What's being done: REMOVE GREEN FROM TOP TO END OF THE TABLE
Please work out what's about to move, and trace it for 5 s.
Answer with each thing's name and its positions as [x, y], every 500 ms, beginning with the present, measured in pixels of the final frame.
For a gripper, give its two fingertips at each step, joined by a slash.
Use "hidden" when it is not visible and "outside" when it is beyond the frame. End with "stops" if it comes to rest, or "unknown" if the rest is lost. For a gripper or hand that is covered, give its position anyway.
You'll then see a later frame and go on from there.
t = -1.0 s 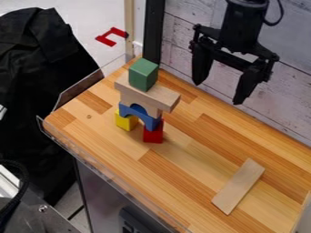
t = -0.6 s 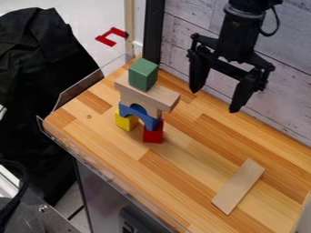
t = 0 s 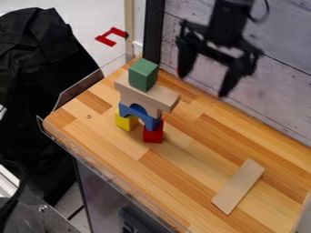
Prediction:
green cube block: [143, 74] [143, 74] [143, 74] [143, 74] [143, 74] [142, 74] [141, 72] [172, 55] [210, 72] [238, 133] [234, 135]
black robot gripper: [182, 77]/[222, 96] [150, 61]/[192, 76] [134, 56]/[176, 68] [124, 56]/[165, 67] [118, 64]/[158, 72] [124, 73]/[155, 79] [126, 71]/[154, 77] [156, 53]/[184, 63] [195, 71]/[221, 82] [223, 132]/[247, 145] [220, 133]/[243, 147]

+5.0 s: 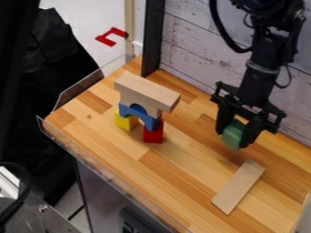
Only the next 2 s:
green cube block: [234, 135] [217, 128] [213, 130] [210, 136] [206, 140]
black robot gripper: [220, 133]/[243, 147] [202, 128]/[226, 140] [199, 130]/[223, 142] [195, 134]/[219, 146] [189, 136]/[216, 148]

